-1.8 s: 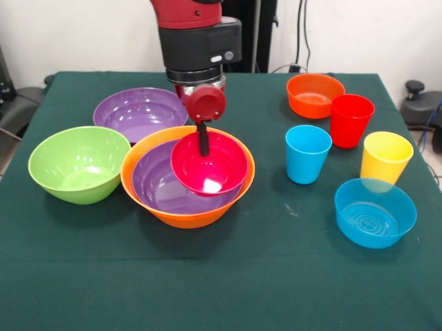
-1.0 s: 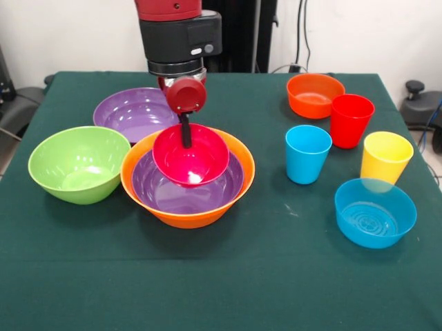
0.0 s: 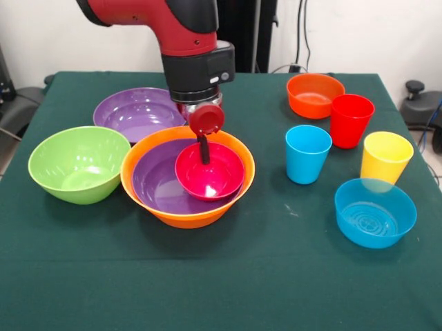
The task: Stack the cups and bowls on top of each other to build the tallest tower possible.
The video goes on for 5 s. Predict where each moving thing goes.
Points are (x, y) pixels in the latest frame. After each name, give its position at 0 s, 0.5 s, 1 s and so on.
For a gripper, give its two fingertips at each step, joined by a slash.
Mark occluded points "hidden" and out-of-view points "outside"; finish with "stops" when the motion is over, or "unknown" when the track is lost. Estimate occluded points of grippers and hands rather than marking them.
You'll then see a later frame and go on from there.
small pink bowl: (209, 172) (208, 172) (206, 172) (205, 174) (205, 174) (203, 173) (191, 176) (179, 178) (180, 178) (191, 178) (201, 178)
robot gripper: (207, 163)/(204, 158) (204, 164)/(201, 159) (201, 165)/(199, 160) (198, 166)/(196, 161) (198, 167)/(195, 162) (198, 165)/(195, 161) (187, 168)/(185, 163) (176, 169)/(174, 165) (176, 170)/(174, 165) (186, 170)/(184, 165) (195, 170)/(193, 165)

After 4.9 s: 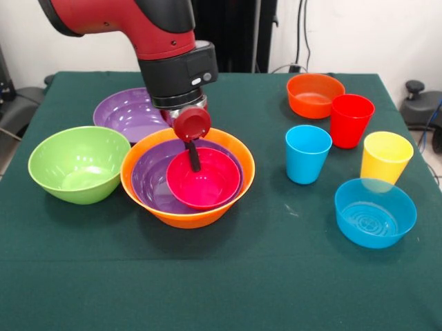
small pink bowl: (203, 179) (193, 178) (184, 177) (184, 177) (189, 178) (191, 184) (191, 184) stops
robot gripper: (197, 170)/(195, 165) (188, 170)/(186, 165) (180, 170)/(178, 165) (180, 170)/(178, 165) (184, 170)/(182, 165) (195, 174)/(184, 154) (194, 173)/(182, 154) (182, 154)/(170, 141) (176, 136)/(164, 123) (209, 105)/(191, 91) (268, 104)/(242, 90)

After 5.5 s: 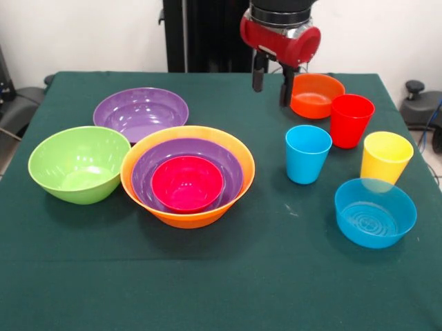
robot gripper: (284, 106)/(257, 91) (288, 115)/(263, 100) (290, 121)/(264, 105) (292, 125)/(267, 109) (296, 129)/(272, 114) (296, 140)/(273, 124) (296, 144)/(274, 128) (299, 149)/(277, 133) (299, 151)/(282, 139) (295, 149)/(288, 143) (292, 148)/(285, 143)

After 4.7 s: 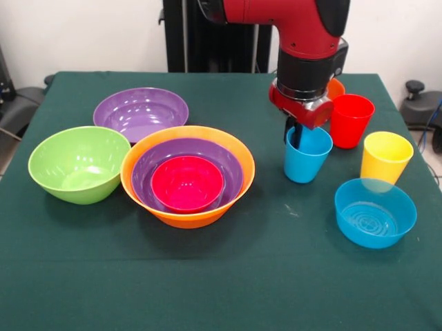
small pink bowl: (187, 184) (187, 184) (187, 184) (187, 184) (187, 184) (187, 184) (187, 184) (187, 184) (200, 183) (207, 182) (202, 184)
blue cup: (307, 154) (302, 154) (289, 134) (262, 136) (237, 144) (233, 148) (220, 151) (203, 157) (206, 164) stops
robot gripper: (294, 148)/(287, 143) (290, 148)/(284, 143) (278, 129)/(271, 123) (253, 129)/(248, 124) (231, 138)/(227, 132) (229, 142)/(225, 137) (216, 146)/(213, 140) (200, 151)/(197, 146) (203, 158)/(200, 152) (202, 161)/(200, 156) (198, 160)/(195, 154)

